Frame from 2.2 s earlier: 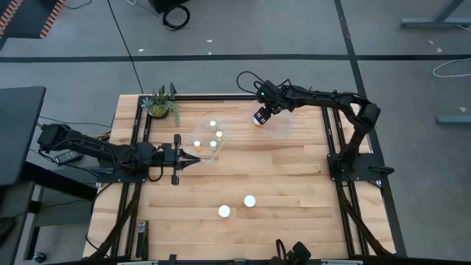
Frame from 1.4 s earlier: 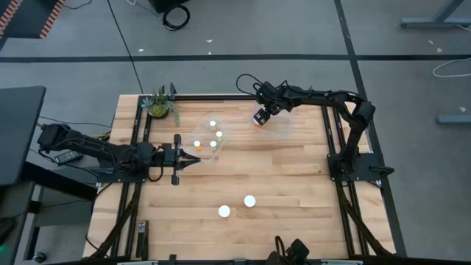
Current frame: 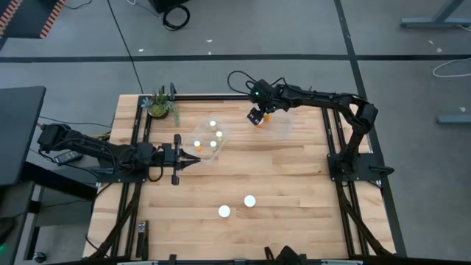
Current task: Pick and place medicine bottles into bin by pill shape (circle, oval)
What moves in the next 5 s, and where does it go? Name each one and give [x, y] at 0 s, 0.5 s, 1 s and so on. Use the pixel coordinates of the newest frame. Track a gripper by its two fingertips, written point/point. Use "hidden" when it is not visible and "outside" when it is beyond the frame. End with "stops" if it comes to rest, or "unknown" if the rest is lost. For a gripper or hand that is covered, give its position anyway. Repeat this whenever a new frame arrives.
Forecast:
robot's right gripper: [253, 114]/[261, 106] [244, 132]/[251, 122] [240, 159]/[245, 147] [243, 189]/[247, 175] [244, 201]/[247, 187] [243, 209]/[246, 194] [245, 209]/[248, 194] [247, 207]/[249, 195] [251, 195]/[253, 183] [258, 164]/[262, 153] [263, 136]/[269, 127]

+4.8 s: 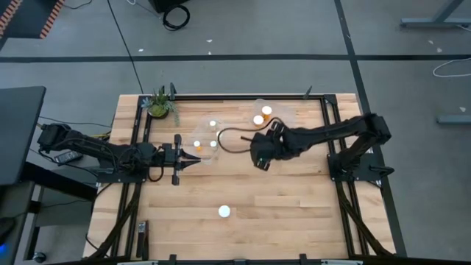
robot's right gripper: [260, 149]/[265, 138] [268, 121]/[276, 113] [276, 114]/[285, 108] [277, 119]/[286, 115] [277, 119]/[286, 115] [276, 121]/[286, 116] [273, 117]/[283, 113] [261, 121]/[270, 115] [252, 141]/[260, 132] [242, 163]/[249, 152] [235, 185]/[240, 174]

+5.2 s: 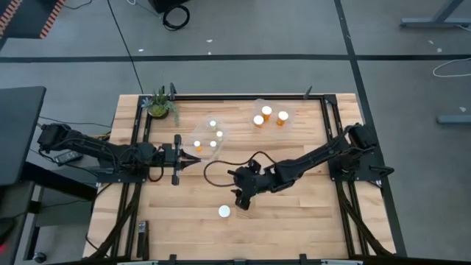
robot's right gripper: [232, 191]/[236, 179] [214, 214]/[216, 200] [217, 215]/[218, 201] [218, 217]/[220, 201] [223, 219]/[224, 203] [223, 218]/[225, 204] [223, 214]/[224, 201] [232, 189]/[236, 177] [239, 168]/[244, 157] [255, 146]/[261, 136] [269, 118]/[279, 111]

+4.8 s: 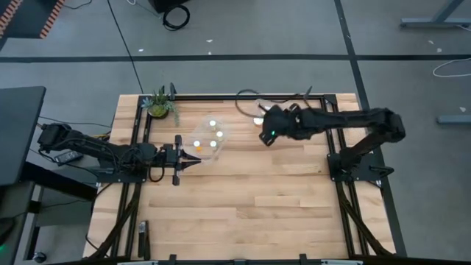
robot's right gripper: [267, 126]/[276, 119] [267, 114]/[277, 109] [266, 118]/[275, 113] [267, 123]/[276, 119] [268, 125]/[277, 121] [268, 126]/[277, 122] [272, 119]/[282, 115] [280, 121]/[289, 117] [280, 140]/[283, 134] [285, 144]/[285, 141] [288, 146]/[288, 145]

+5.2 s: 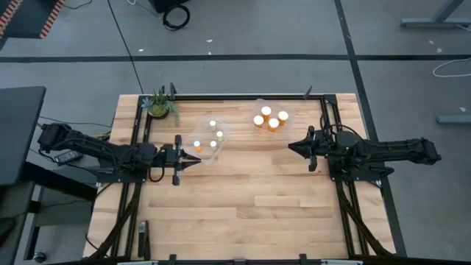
robot's left gripper: [201, 160]/[201, 161] [201, 160]/[201, 161] [201, 160]/[201, 161] [201, 160]/[201, 161] [194, 160]/[194, 161] [190, 163]/[190, 164] [188, 165]/[188, 166] stops

